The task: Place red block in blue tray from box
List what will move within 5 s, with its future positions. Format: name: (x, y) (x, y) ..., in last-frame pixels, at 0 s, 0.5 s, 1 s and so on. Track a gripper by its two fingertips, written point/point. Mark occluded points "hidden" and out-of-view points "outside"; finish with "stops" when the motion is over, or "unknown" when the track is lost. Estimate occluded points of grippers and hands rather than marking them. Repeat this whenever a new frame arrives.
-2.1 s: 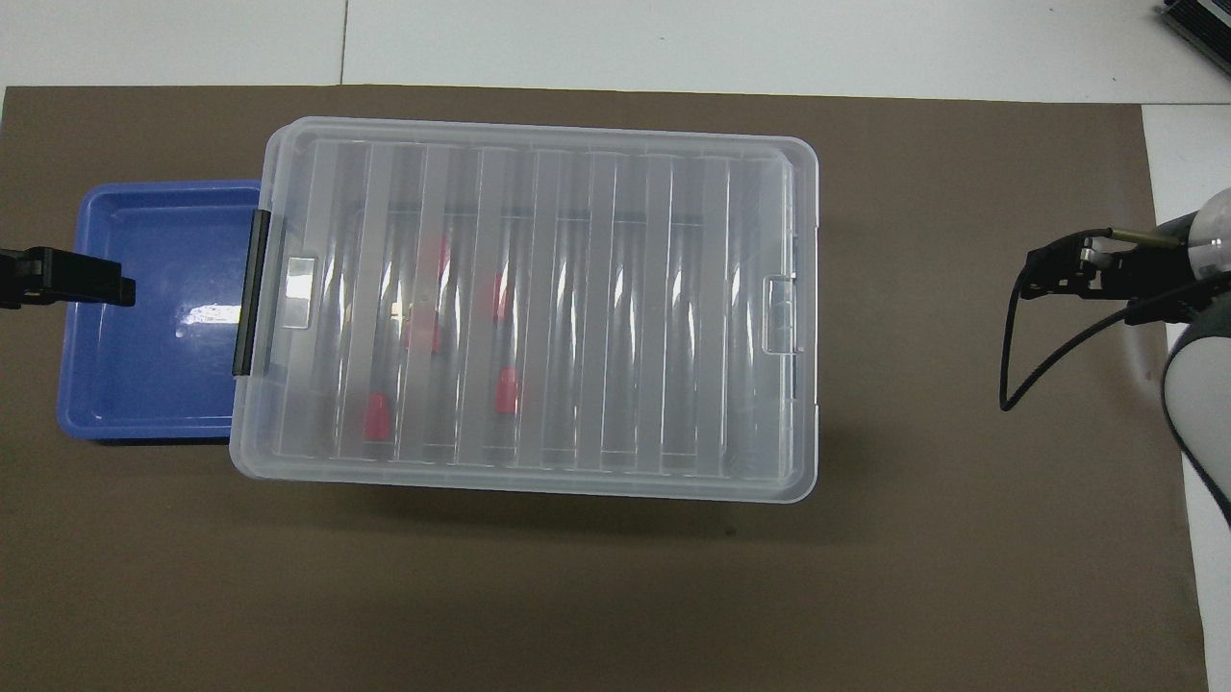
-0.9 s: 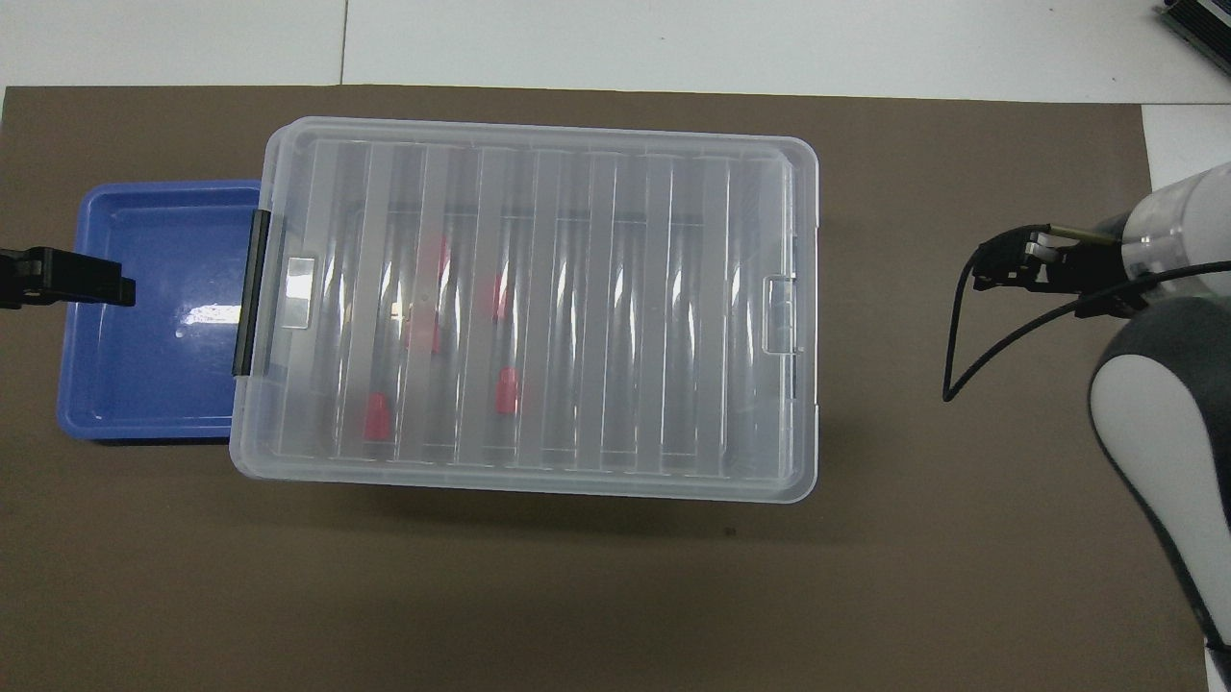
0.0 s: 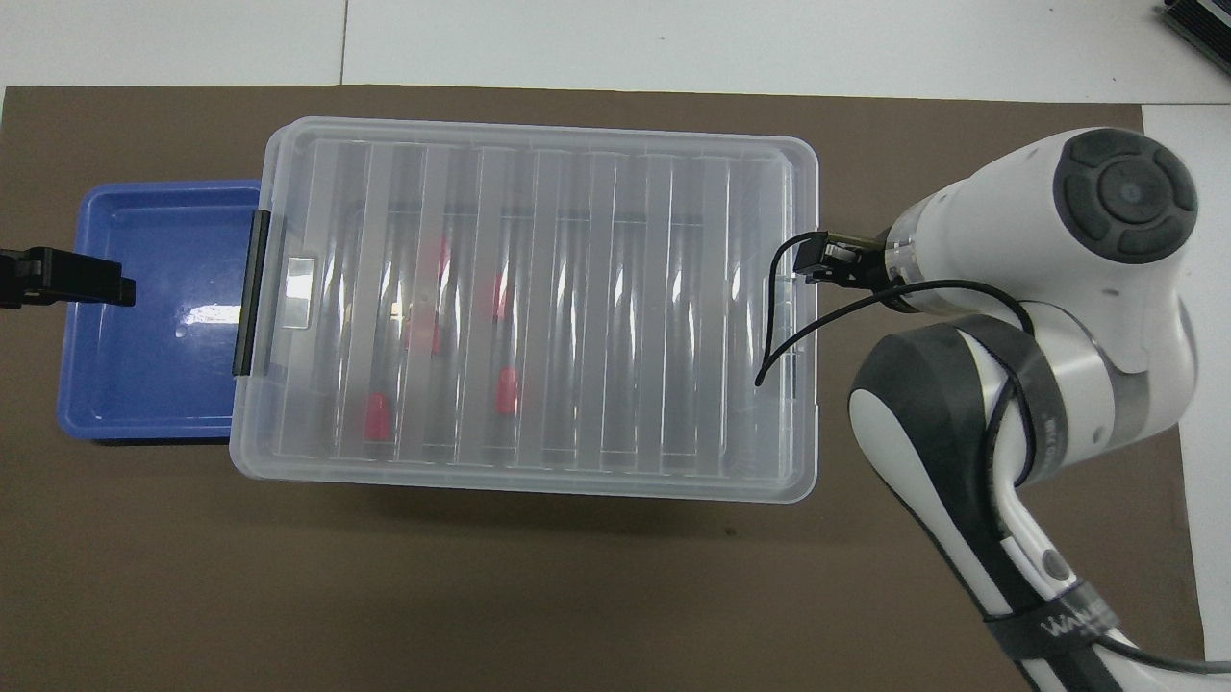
clear plastic lid: (537, 308) (537, 308) (573, 309) (664, 315) (723, 318) (743, 319) stops
robot's left gripper: (127, 293)/(20, 296) (127, 293)/(20, 296) (127, 293)/(20, 296) (129, 293)/(22, 296) (165, 279)/(58, 287) (335, 273)/(235, 280) (432, 285)/(355, 286) (454, 295)/(384, 292) (439, 296)/(370, 294) (438, 306)/(370, 304) (443, 319)/(376, 316)
robot's right gripper: (864, 309)/(785, 290) (859, 338)/(782, 323) (912, 347)/(834, 338) (989, 346)/(910, 351) (1053, 338)/(977, 357) (1075, 338)/(1000, 360) (1091, 304)/(1005, 314) (1095, 310)/(1000, 291) (1137, 314)/(1033, 291) (1171, 303)/(1064, 277) (1168, 311)/(1062, 284)

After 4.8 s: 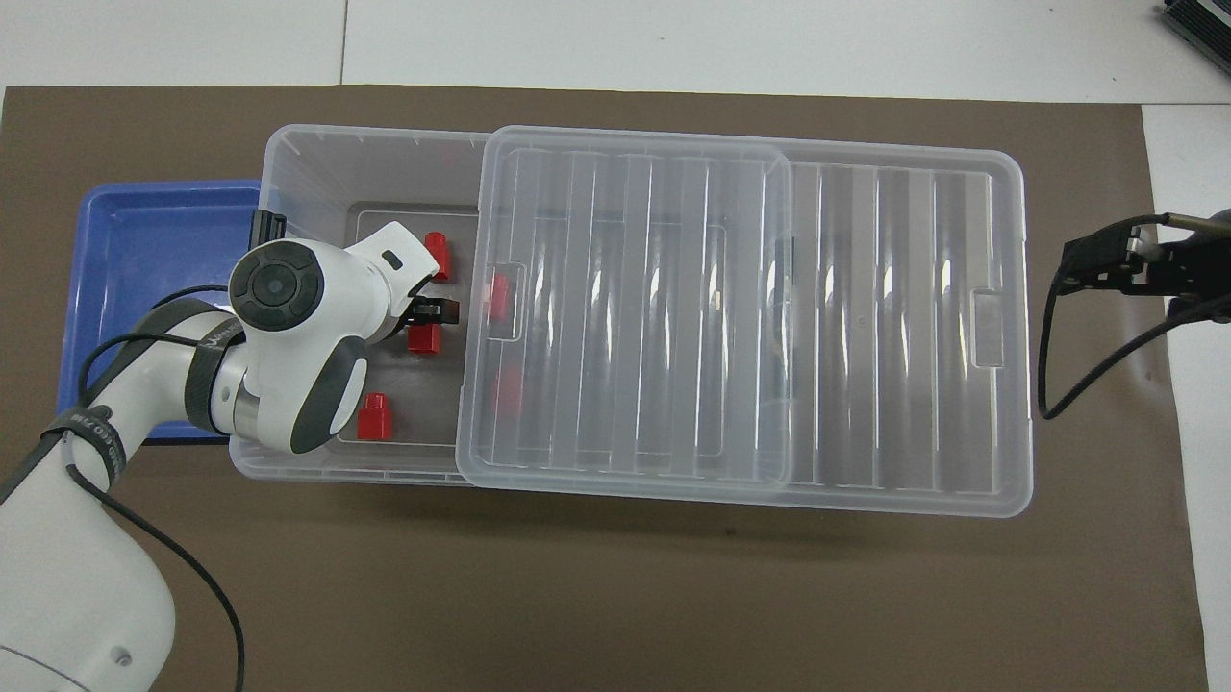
red block: (423, 331) (423, 331) (415, 333) (404, 329) (377, 319) (319, 305) (249, 297) (149, 276) (112, 263) (143, 293) (162, 303)
robot's left gripper: (440, 314)/(372, 311) (446, 326)/(382, 323) (429, 326)/(405, 325) (420, 324)/(396, 324) (387, 307)/(359, 307) (318, 291)/(285, 293) (255, 286)/(221, 286) (164, 268)/(131, 264) (138, 266)/(108, 260) (159, 298)/(132, 295) (185, 298)/(159, 297)
robot's right gripper: (1167, 311)/(1061, 285) (1175, 311)/(1069, 284) (1184, 308)/(1078, 281) (1193, 308)/(1087, 283) (1195, 309)/(1088, 284) (1196, 310)/(1089, 284) (1196, 310)/(1089, 284) (1196, 310)/(1089, 284) (1200, 307)/(1094, 280) (1151, 306)/(1126, 297) (1145, 308)/(1144, 307)

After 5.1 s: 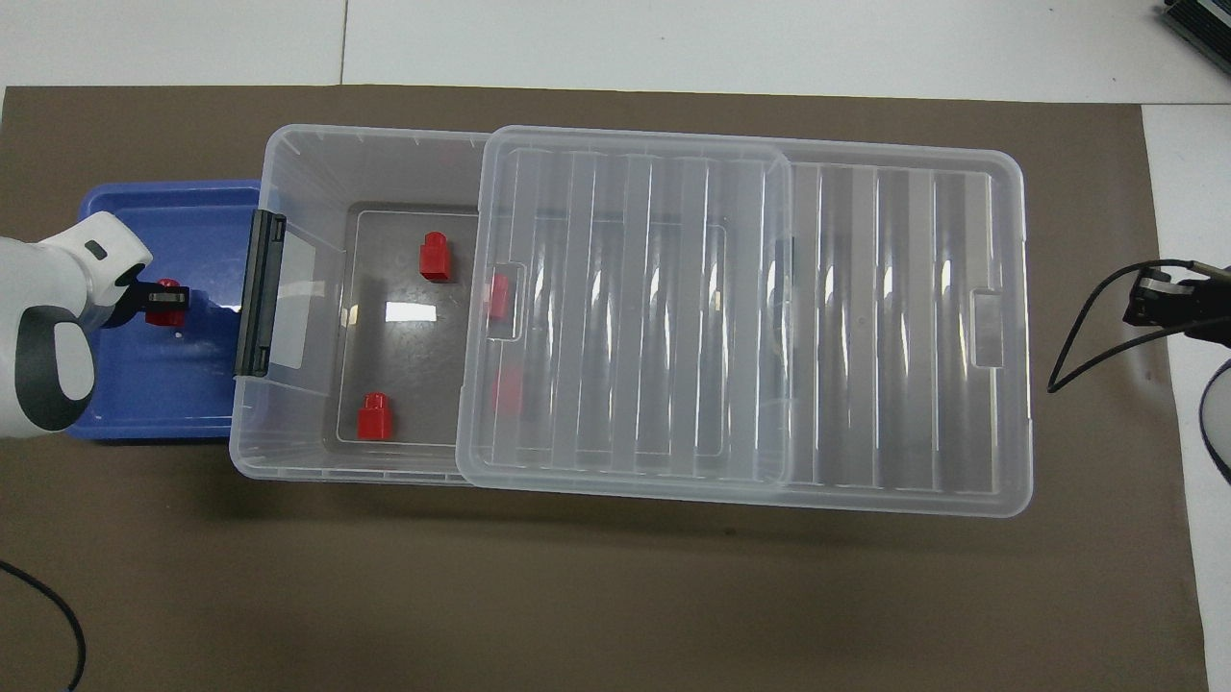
clear plastic lid: (748, 319) (748, 319) (732, 318) (685, 315) (623, 312) (583, 311) (546, 310) (541, 309) (533, 309) (528, 307) (517, 306)
robot's left gripper: (183, 299)/(157, 298) (188, 309)/(162, 309) (198, 305)/(141, 304) (153, 283)/(64, 274) (93, 325)/outside (140, 338)/(33, 319) (188, 352)/(82, 340) (183, 375)/(76, 365) (154, 363)/(45, 357) (152, 363)/(44, 358) (156, 344)/(49, 339)
robot's right gripper: (1137, 311)/(1136, 311) (1068, 310)/(1067, 310) (1024, 310)/(1024, 310) (972, 311)/(971, 311) (907, 324)/(906, 324) (850, 327)/(850, 327) (829, 335)/(828, 335) (826, 336)/(826, 336) (818, 339)/(818, 339) stops

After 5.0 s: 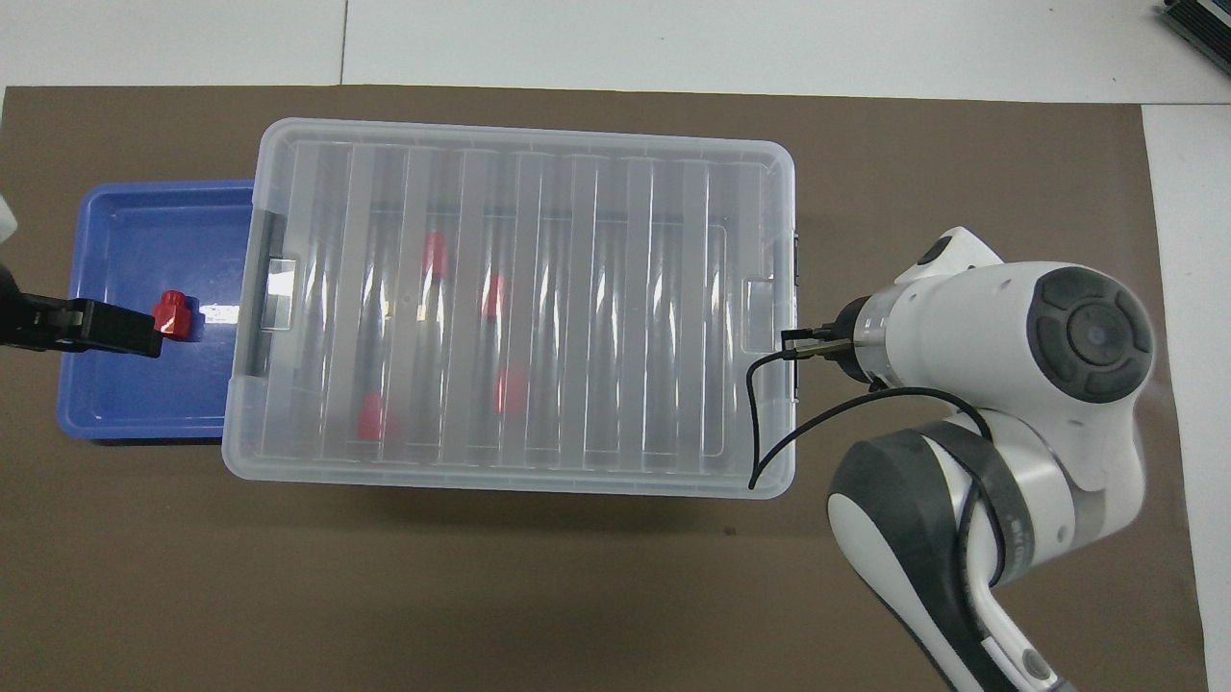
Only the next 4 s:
robot's right gripper: (810, 342)/(809, 342) (906, 353)/(895, 352) (1040, 348)/(963, 333) (1182, 338)/(1076, 314) (1203, 317)/(1091, 294) (1183, 316)/(1074, 296) (1173, 322)/(1065, 304) (1171, 324)/(1063, 308) (1168, 331)/(1061, 315)

